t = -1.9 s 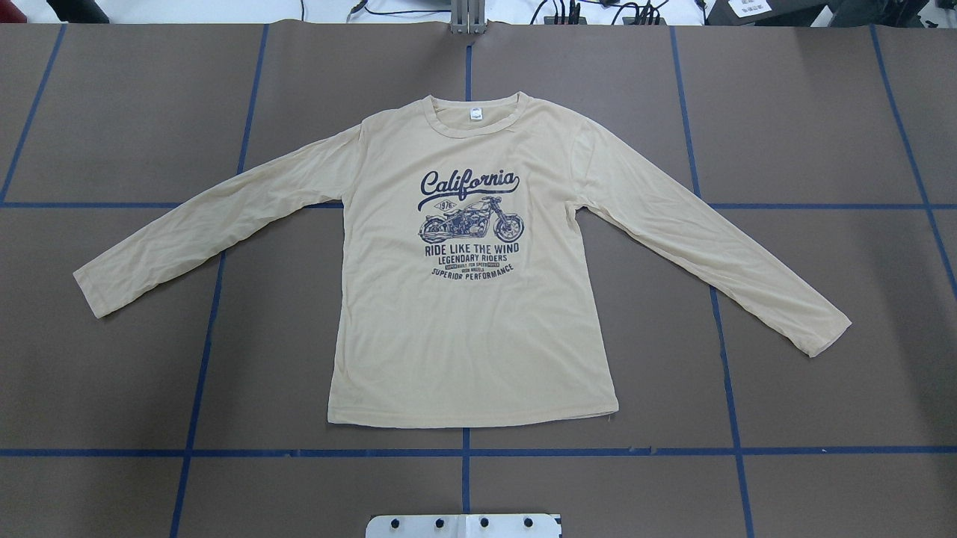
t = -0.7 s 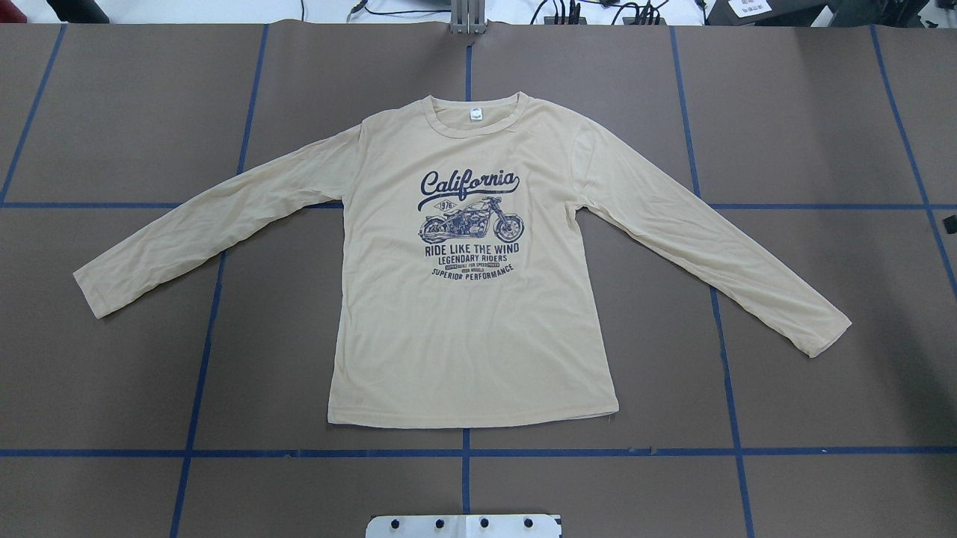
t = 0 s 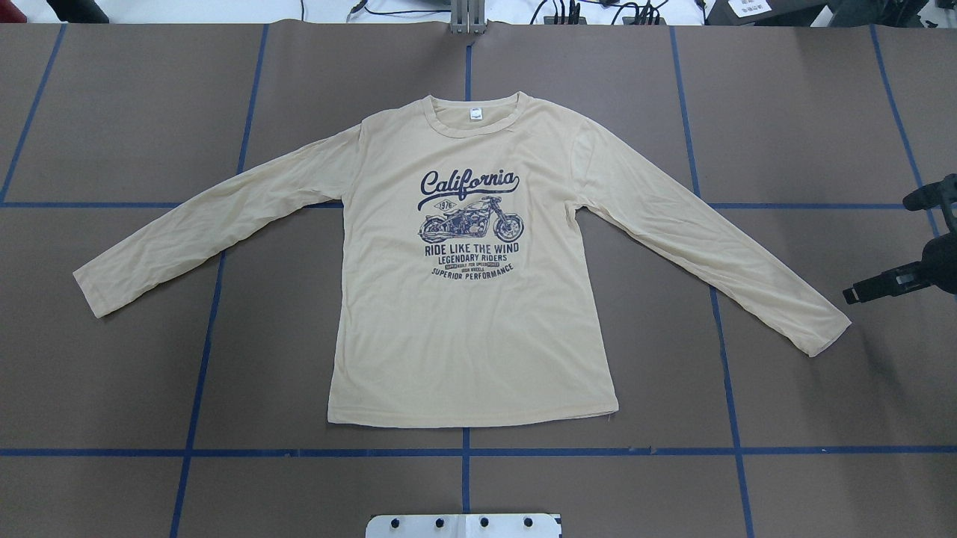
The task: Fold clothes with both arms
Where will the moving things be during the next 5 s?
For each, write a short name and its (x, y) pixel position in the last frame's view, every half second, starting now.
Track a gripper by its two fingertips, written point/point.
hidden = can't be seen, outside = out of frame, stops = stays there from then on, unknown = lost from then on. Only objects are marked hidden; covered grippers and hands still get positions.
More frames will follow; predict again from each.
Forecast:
robot's right gripper: (848, 294)/(896, 281) (827, 313)/(872, 298) (819, 311)/(864, 297) (818, 319)/(863, 305) (817, 322)/(866, 308) (815, 331)/(865, 315) (809, 338)/(858, 322) (811, 340)/(857, 324) (809, 339)/(847, 326) (797, 330)/(814, 324) (802, 308)/(805, 307)

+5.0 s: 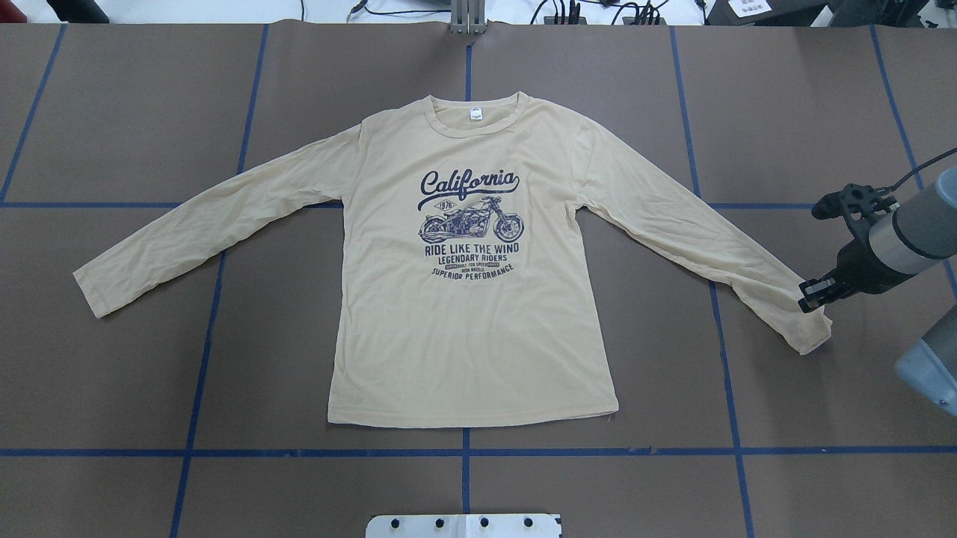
cream long-sleeved shirt: (467, 257) (467, 257) (467, 257) (467, 257) (467, 257) (467, 257) (467, 256) (465, 254) (454, 251) (440, 251) (432, 255)
robot's right gripper: (802, 308)/(805, 307) (808, 304)/(808, 304) (813, 309)/(825, 306) (805, 315)/(850, 305) (797, 329)/(841, 317) (802, 333)/(831, 325) (808, 324)/(810, 323) (797, 259)/(799, 259) (711, 172)/(712, 172) (587, 95)/(589, 95) (458, 83)/(460, 83)

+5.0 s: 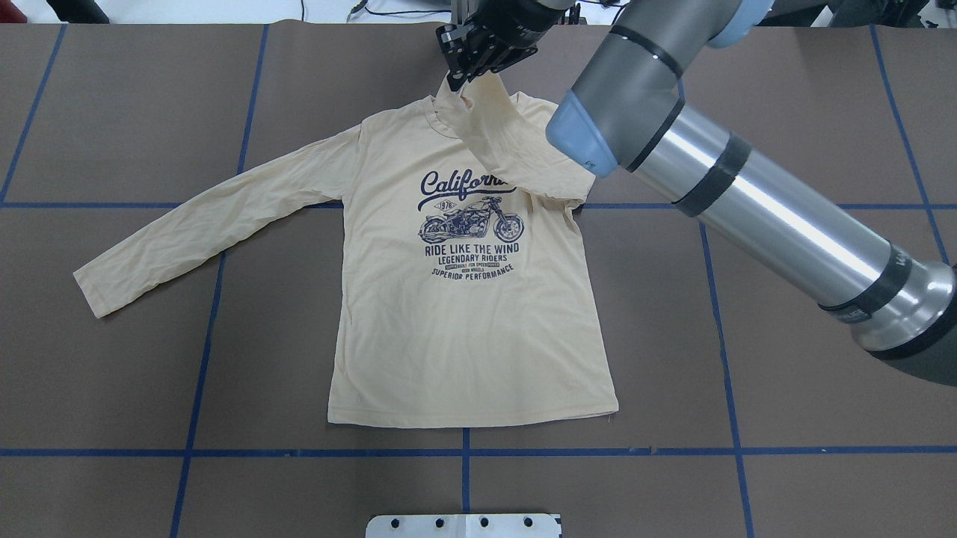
robot's left gripper: outside outside outside outside outside outside outside/(19, 161) (19, 250)/(81, 242) (29, 273)/(87, 266) (53, 289)/(105, 284) (62, 289)/(110, 285)
robot's right gripper: (456, 84)/(458, 84) (434, 126)/(436, 126) (403, 132)/(406, 132) (341, 125)/(385, 121) (345, 122)/(408, 121) (460, 126)/(523, 127) (587, 157)/(652, 147) (651, 169)/(717, 155) (663, 187)/(728, 172) (658, 193)/(723, 178) (655, 196)/(719, 181)

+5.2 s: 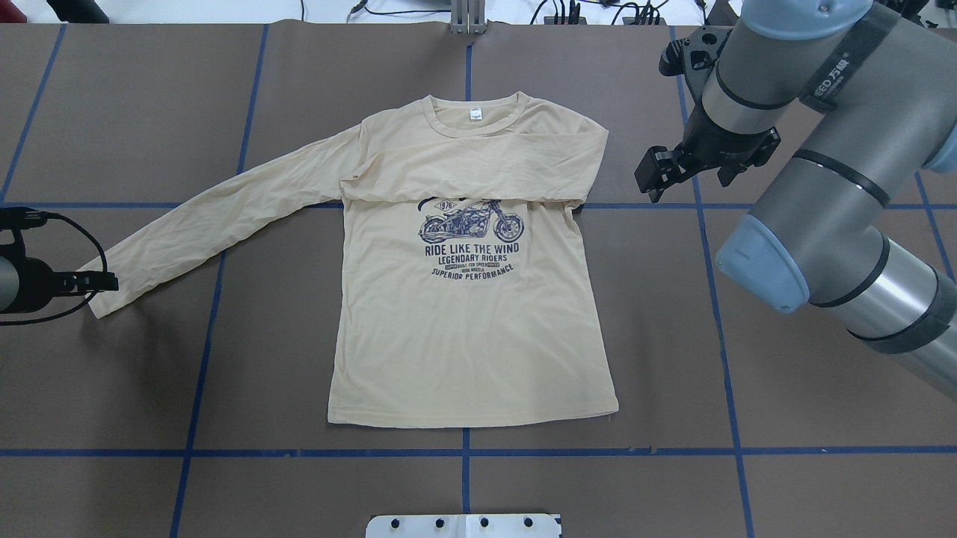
cream long-sleeved shirt: (434, 257) (434, 257) (434, 257) (434, 257) (434, 257) (438, 256) (447, 256) (460, 258) (469, 261) stops
robot's left gripper: (66, 289)/(113, 285) (72, 289)/(118, 286) (74, 291)/(114, 288) (77, 292)/(109, 290) (92, 290)/(102, 289) (113, 282)/(114, 281) (170, 228)/(172, 228) (259, 126)/(260, 125) (422, 124)/(424, 124) (479, 144)/(480, 144) (520, 193)/(521, 192)
robot's right gripper: (654, 197)/(718, 182) (652, 199)/(716, 183) (650, 200)/(714, 185) (649, 202)/(713, 186) (649, 203)/(713, 187) (657, 207)/(721, 192) (708, 237)/(773, 222) (749, 264)/(816, 250) stops

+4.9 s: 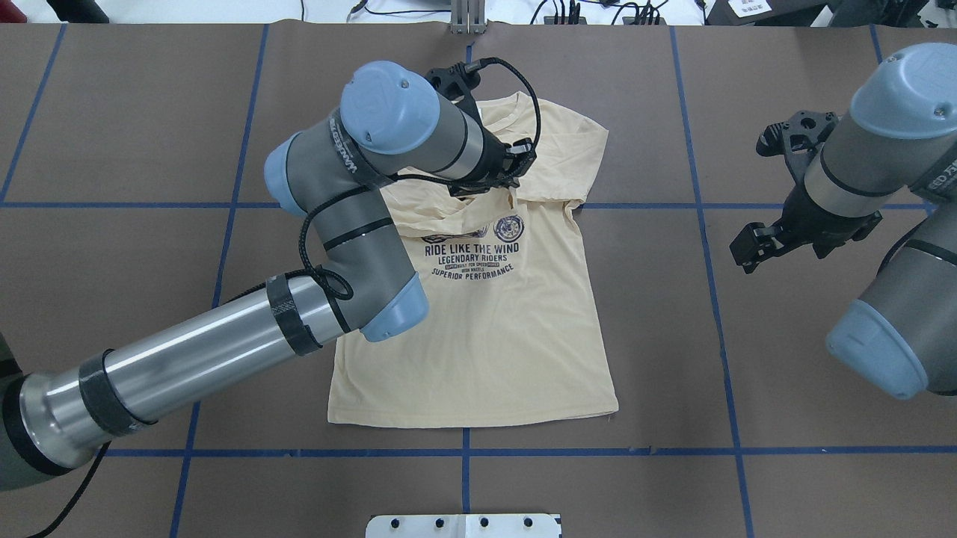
robot's left gripper: (512, 181)/(513, 180) (536, 217)/(537, 217) (542, 242)/(556, 238) (524, 241)/(578, 226) (458, 262)/(514, 248) (416, 276)/(475, 261) (412, 276)/(473, 261) stops
robot's right gripper: (748, 267)/(814, 253) (746, 267)/(813, 253) (745, 267)/(811, 253) (728, 260)/(791, 247) (665, 281)/(725, 277) (613, 361)/(672, 356) (598, 406)/(654, 399) (584, 409)/(633, 402) (591, 412)/(623, 407) (596, 410)/(619, 407) (608, 403)/(609, 403)

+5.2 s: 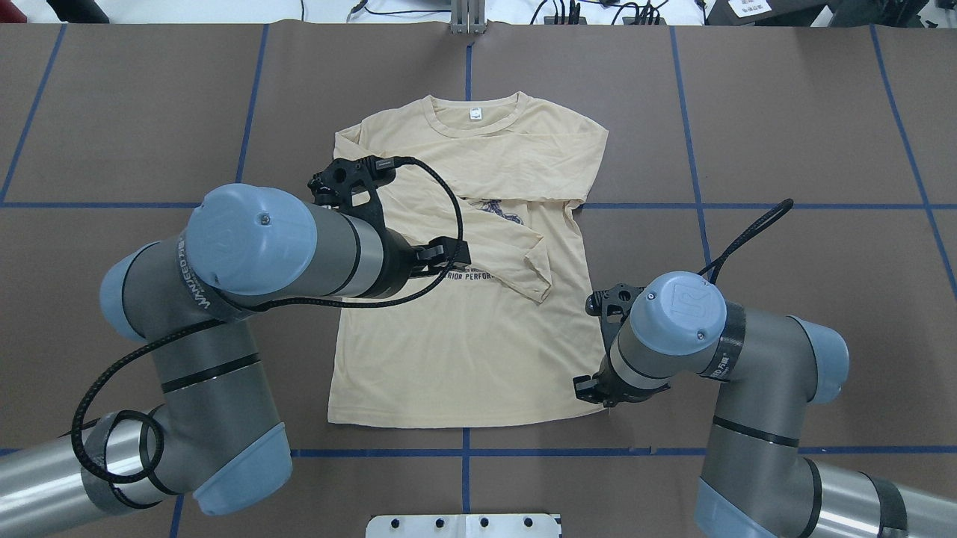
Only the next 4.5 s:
robot's left gripper: (400, 278)/(460, 263) (345, 341)/(403, 330) (316, 414)/(375, 404) (313, 422)/(369, 412) (314, 413)/(367, 404) (312, 409)/(364, 400) (315, 411)/(359, 404) (315, 413)/(357, 406) (322, 413)/(352, 408) (330, 412)/(344, 409)
robot's right gripper: (607, 401)/(608, 401) (602, 391)/(603, 391) (600, 380)/(601, 380) (600, 376)/(601, 376) stops

